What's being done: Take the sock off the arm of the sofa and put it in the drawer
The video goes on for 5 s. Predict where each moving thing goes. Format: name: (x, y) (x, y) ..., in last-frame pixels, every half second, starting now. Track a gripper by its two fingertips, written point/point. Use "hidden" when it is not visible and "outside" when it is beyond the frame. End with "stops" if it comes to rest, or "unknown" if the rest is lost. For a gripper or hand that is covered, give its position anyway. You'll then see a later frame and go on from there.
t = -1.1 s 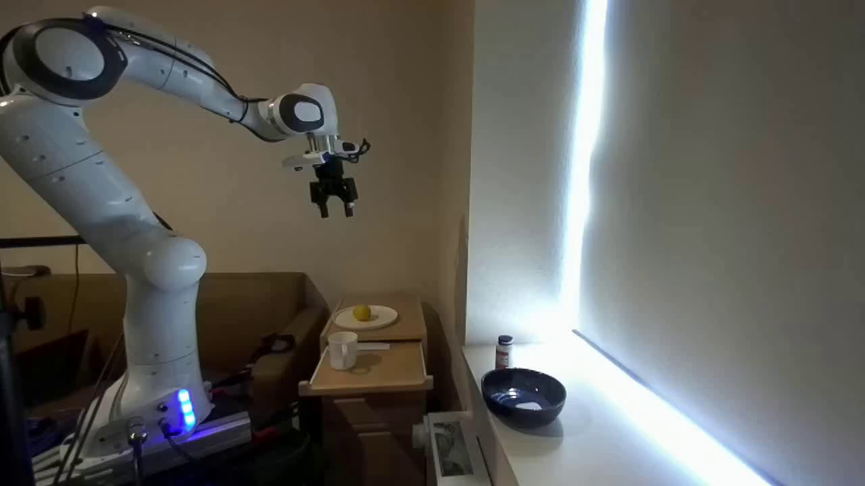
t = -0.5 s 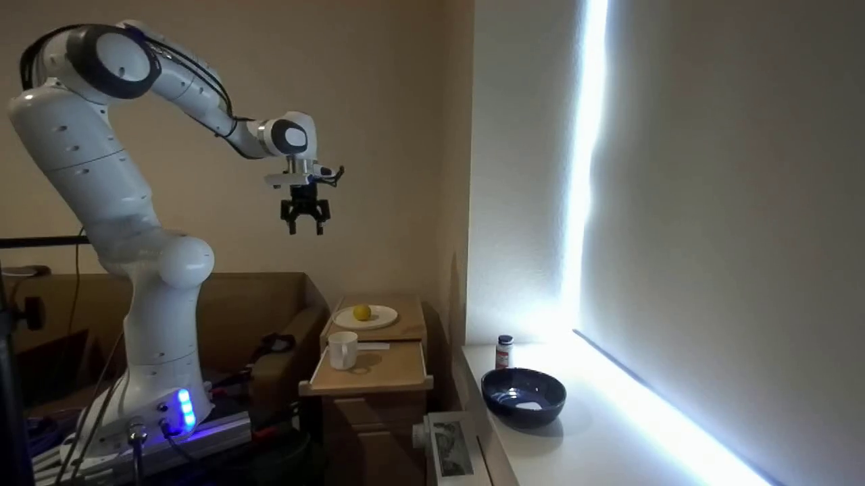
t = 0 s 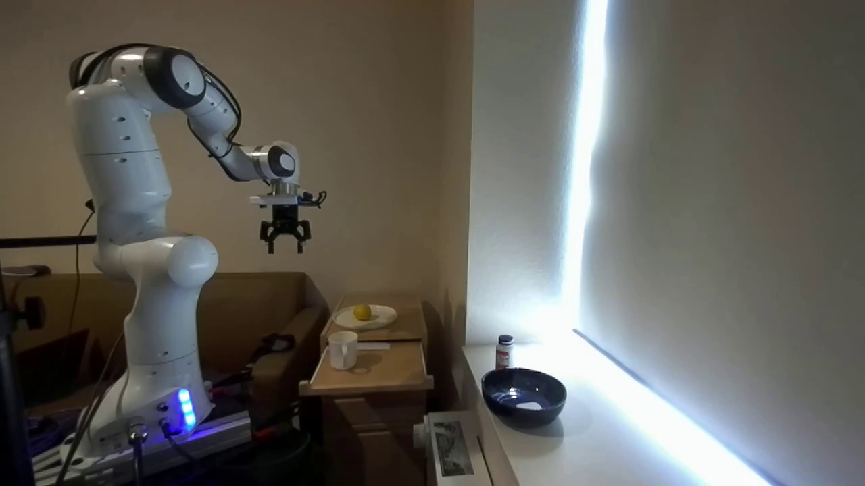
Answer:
black sock: (273, 346) (273, 346) (273, 346) (273, 346) (273, 346) (273, 346) (273, 346) (273, 345) (276, 343) (292, 330) (299, 326)
gripper: (300, 253)/(274, 254) (292, 277)/(268, 273) (275, 312)/(251, 306) (277, 320)/(255, 315) (284, 333)/(267, 332) (286, 335)/(271, 334) (292, 349)/(284, 344) (289, 348)/(285, 345) (287, 344)/(287, 343) (302, 323)/(301, 322) (303, 314)/(302, 313)

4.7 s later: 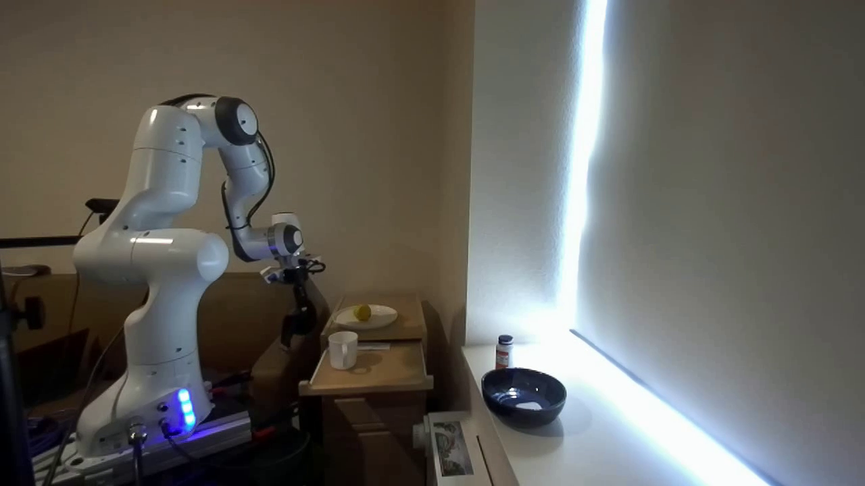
black sock: (297, 325) (300, 327) (326, 326) (340, 327) (347, 330) (357, 337) (366, 347) (369, 350) (378, 355) (387, 360) (390, 361)
gripper: (305, 316)/(305, 316) (304, 318)/(304, 317) (335, 329)/(336, 327) (348, 320)/(350, 318) (348, 318)/(351, 316) (350, 335)/(353, 334) (357, 346)/(361, 346) (364, 346)/(367, 346) (383, 351)/(386, 351) (376, 362)/(379, 363) (378, 365)/(382, 366)

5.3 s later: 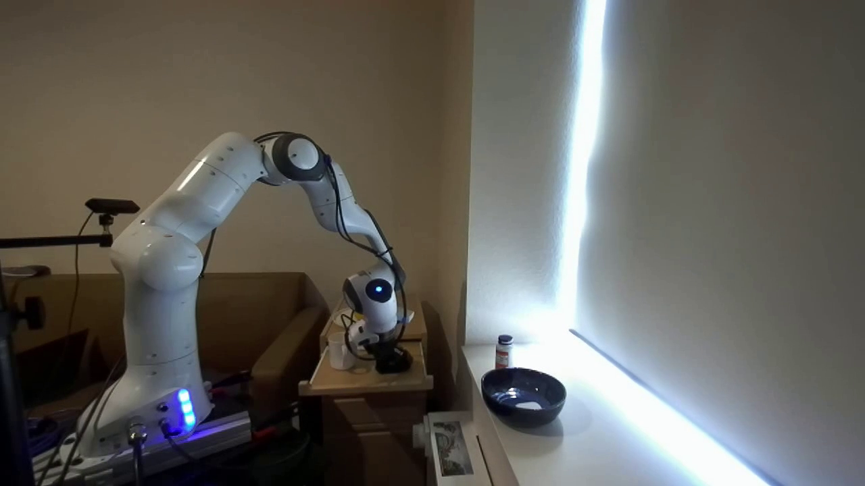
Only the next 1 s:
gripper: (378, 364)/(388, 367) (372, 342)/(395, 350) (349, 305)/(378, 310)

